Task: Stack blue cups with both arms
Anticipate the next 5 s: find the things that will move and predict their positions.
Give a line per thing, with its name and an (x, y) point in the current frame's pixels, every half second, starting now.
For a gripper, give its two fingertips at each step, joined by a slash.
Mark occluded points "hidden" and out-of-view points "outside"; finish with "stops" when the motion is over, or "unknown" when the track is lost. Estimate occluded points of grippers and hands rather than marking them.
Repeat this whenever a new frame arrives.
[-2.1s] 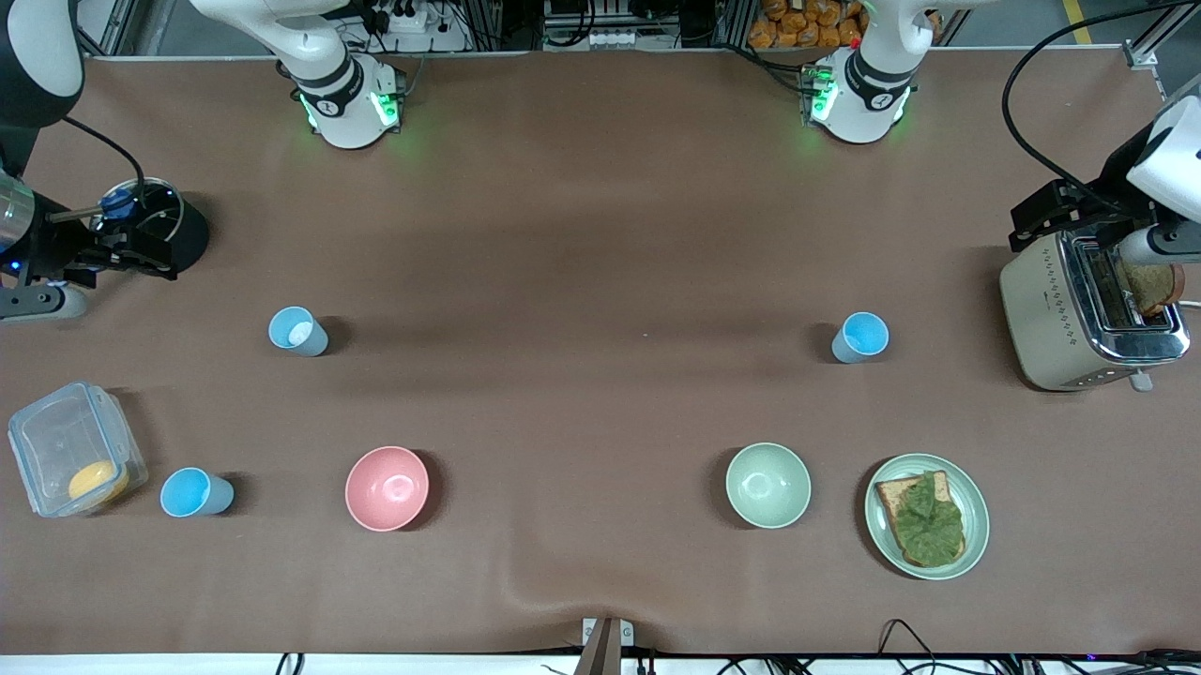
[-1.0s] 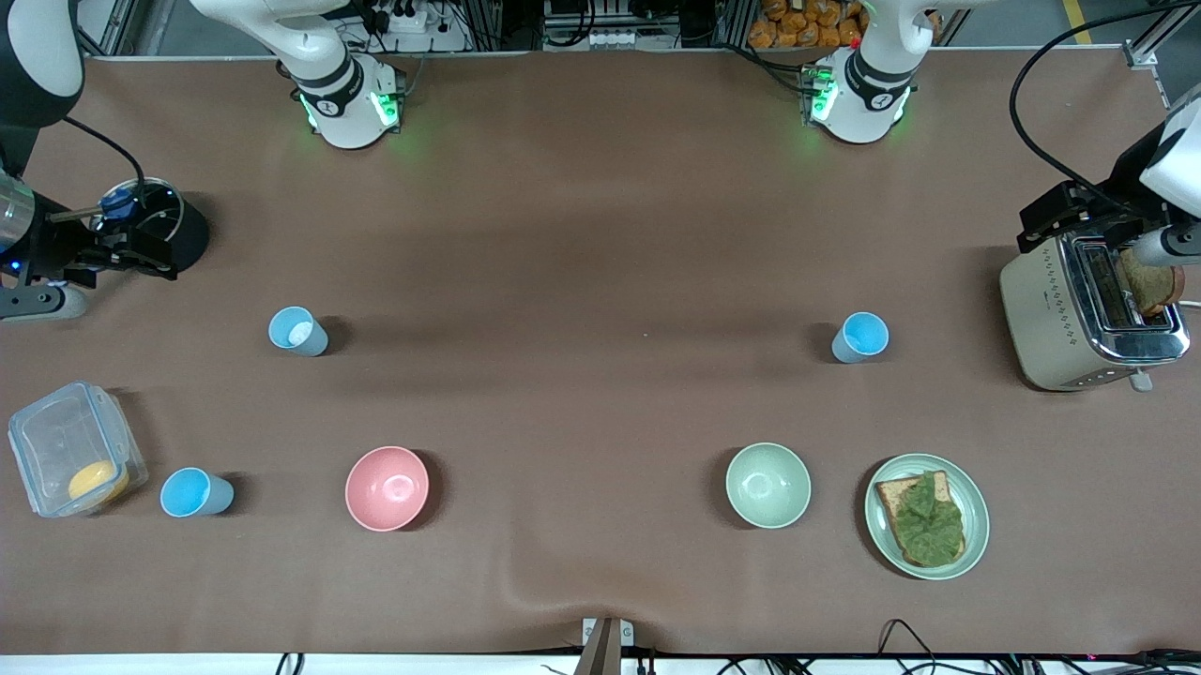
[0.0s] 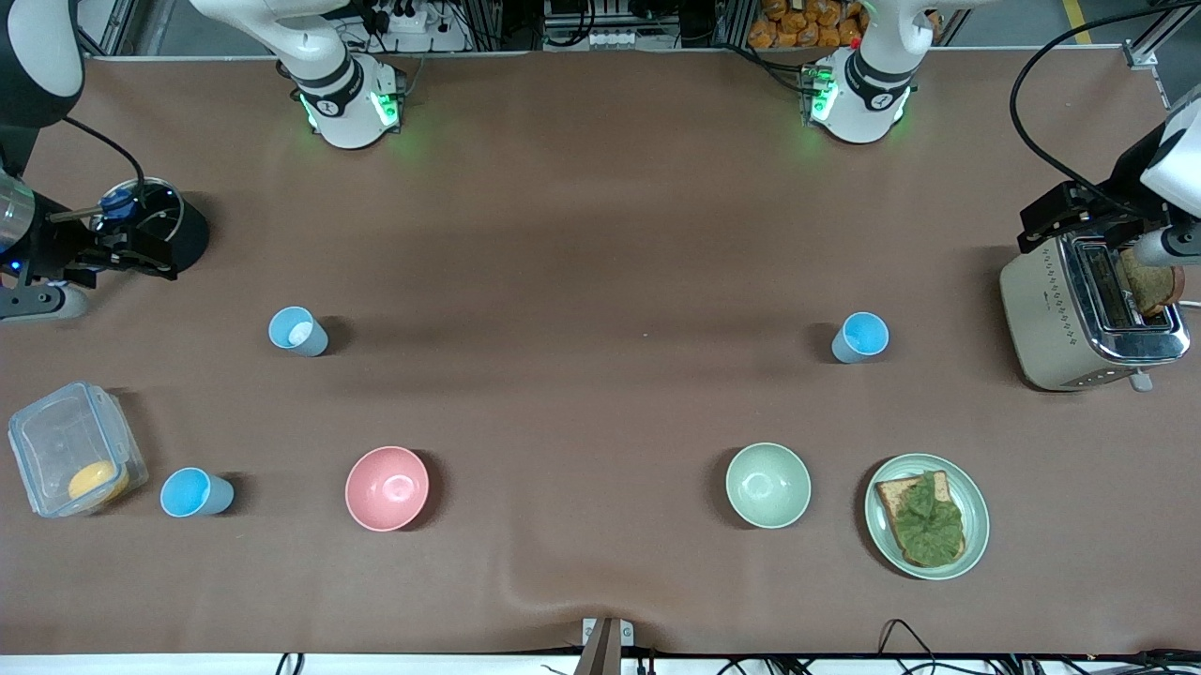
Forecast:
light blue cup: (297, 332) (297, 332) (297, 332) (297, 332) (297, 332) (297, 332) (297, 332) (297, 332) (298, 332) (303, 335) (355, 334)
robot's right gripper: (98, 281)/(171, 273) (98, 281)/(172, 273) (98, 280)/(172, 273) (98, 280)/(172, 273) (98, 280)/(172, 273) (139, 296)/(210, 285) (220, 350)/(279, 340) (209, 350)/(260, 341) (232, 341)/(278, 330) (271, 338)/(282, 336) (316, 335)/(318, 335)

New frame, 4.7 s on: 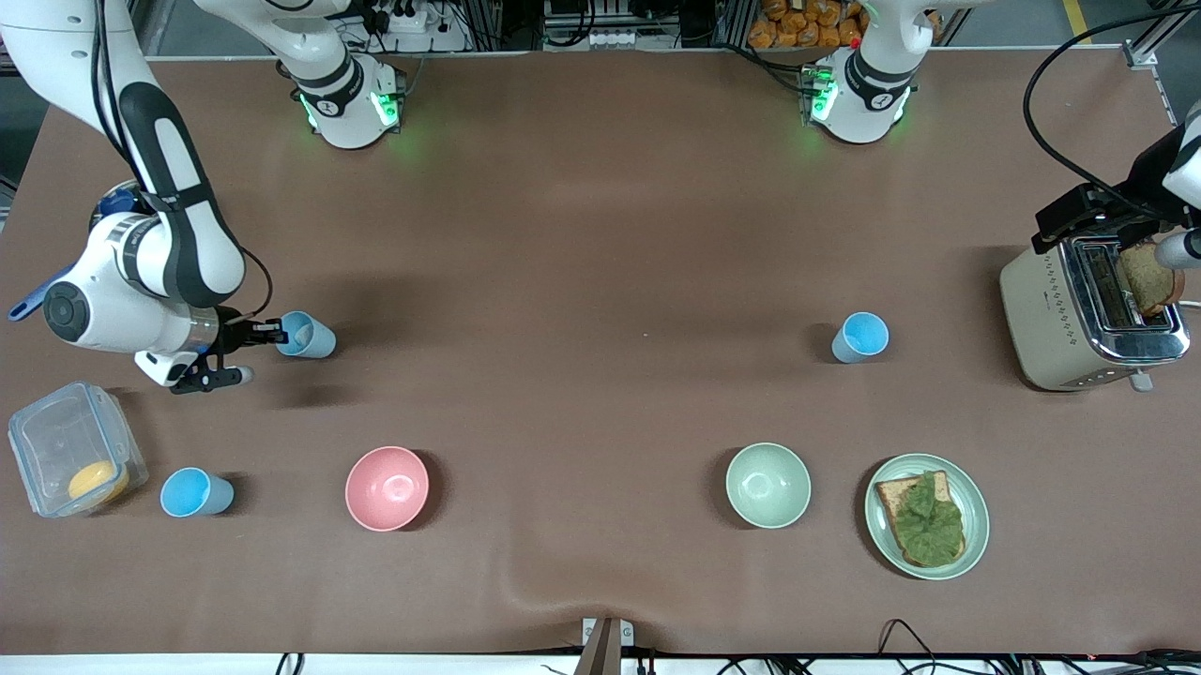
light blue cup: (306, 336) (397, 332) (516, 321) (582, 319) stops
robot's left gripper: (1039, 248)/(1118, 241) (1039, 248)/(1118, 241) (1039, 248)/(1118, 241) (1039, 248)/(1118, 241) (1039, 248)/(1118, 241) (1033, 247)/(1112, 242) (1032, 247)/(1111, 242) (1031, 247)/(1111, 242) (1031, 247)/(1111, 242) (1011, 256)/(1089, 252) (951, 272)/(1019, 250)
robot's right gripper: (282, 337)/(283, 337) (378, 331)/(380, 331) (527, 309)/(528, 310) (567, 315)/(576, 317) (532, 315)/(580, 326) (435, 337)/(489, 353) (271, 341)/(332, 354) (97, 295)/(162, 299) (85, 271)/(157, 274) stops

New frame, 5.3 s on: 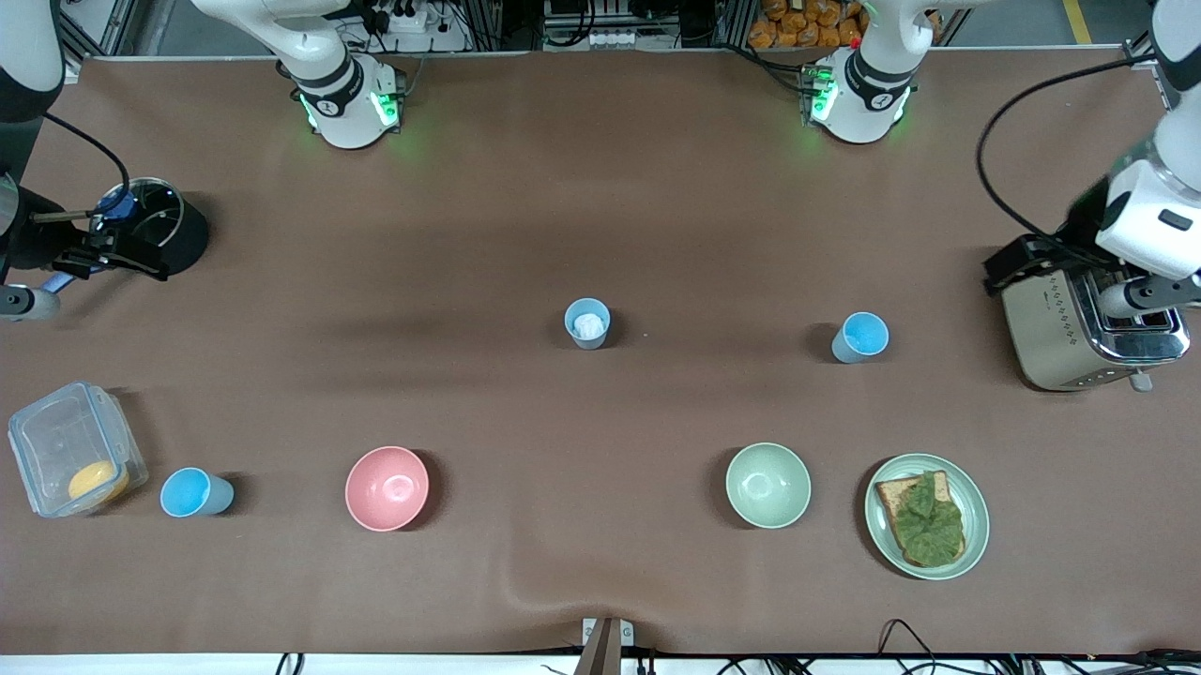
blue cup: (859, 337) (859, 337) (859, 337) (859, 337) (859, 337) (859, 337) (859, 337) (859, 337) (859, 337) (842, 345) (760, 334)
robot's left gripper: (990, 289)/(1063, 273) (964, 284)/(1047, 282) (978, 306)/(1060, 307) (974, 304)/(1044, 306) (891, 312)/(952, 313) (849, 325)/(902, 325) (819, 329)/(869, 331) (818, 331)/(859, 334) (843, 335)/(847, 335) (842, 344)/(843, 344) (733, 323)/(735, 323)

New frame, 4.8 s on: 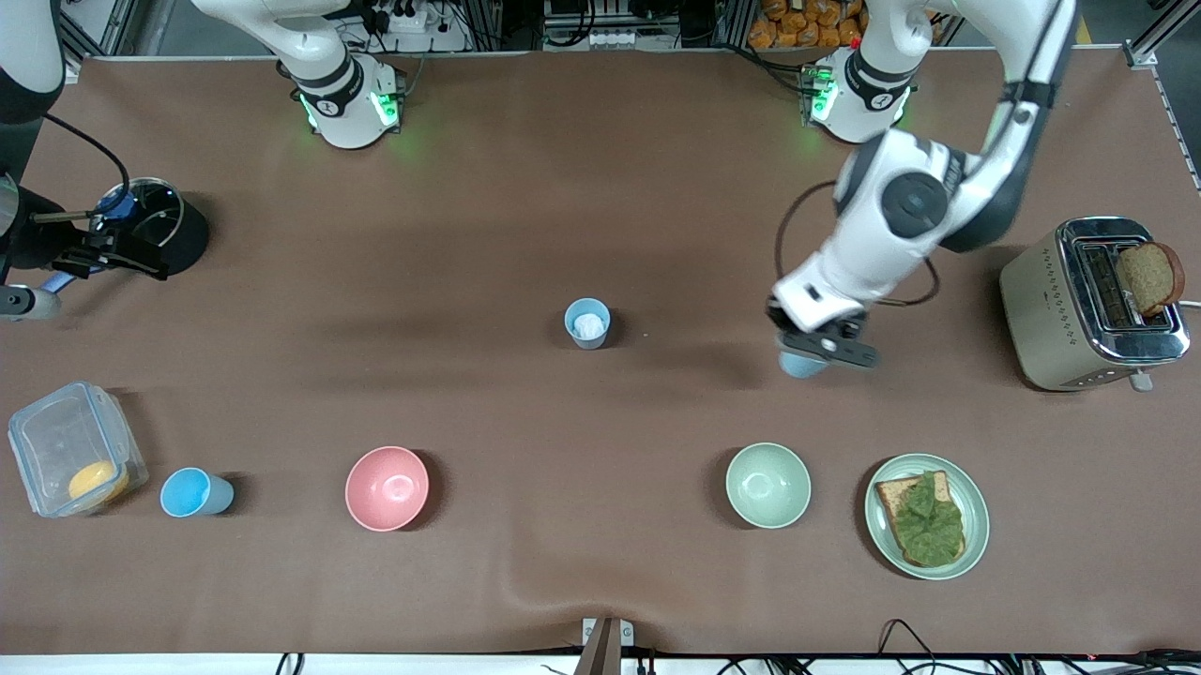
blue cup: (805, 352) (696, 309) (624, 284) (610, 293) (597, 301) (593, 308) (591, 314) stops
robot's left gripper: (787, 339)/(789, 340) (661, 289)/(662, 290) (584, 260)/(586, 261) (573, 276)/(575, 276) (571, 286)/(572, 287) (570, 288)/(571, 288) (569, 290)/(575, 292) (566, 295)/(575, 297) (646, 337)/(678, 345) (835, 312)/(903, 315) (997, 259)/(1068, 257)

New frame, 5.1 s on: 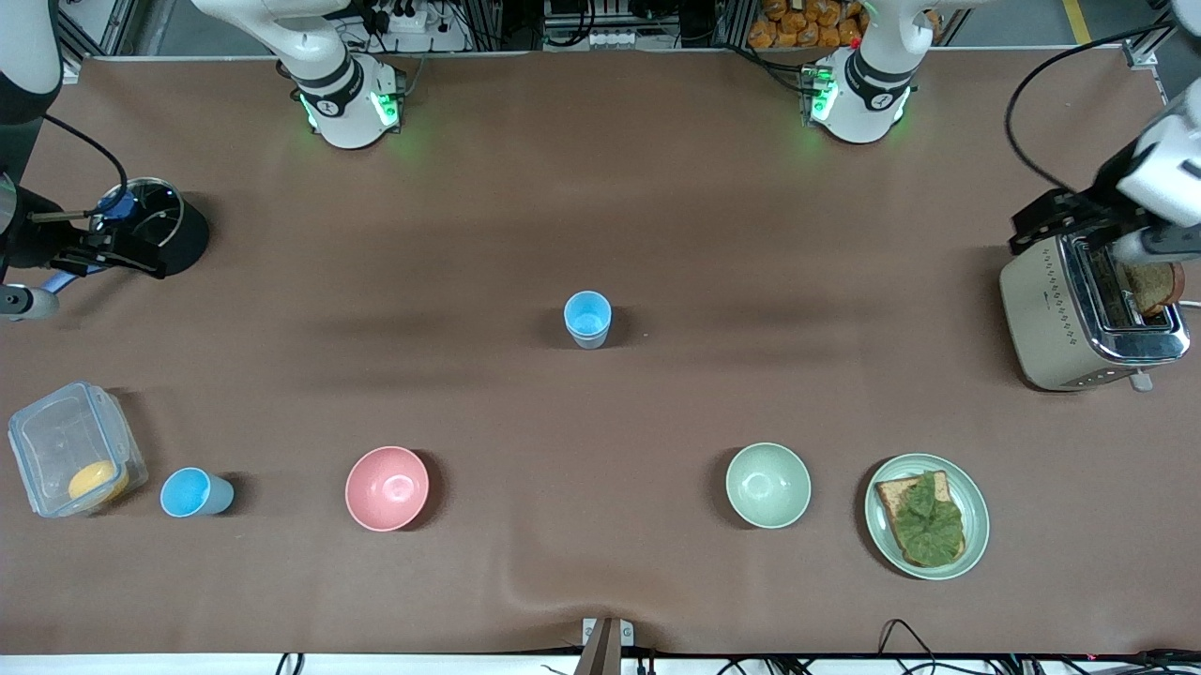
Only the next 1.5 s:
robot's left gripper: (1014, 251)/(1085, 248) (1026, 250)/(1097, 245) (1038, 275)/(1111, 269) (1065, 264)/(1142, 257)

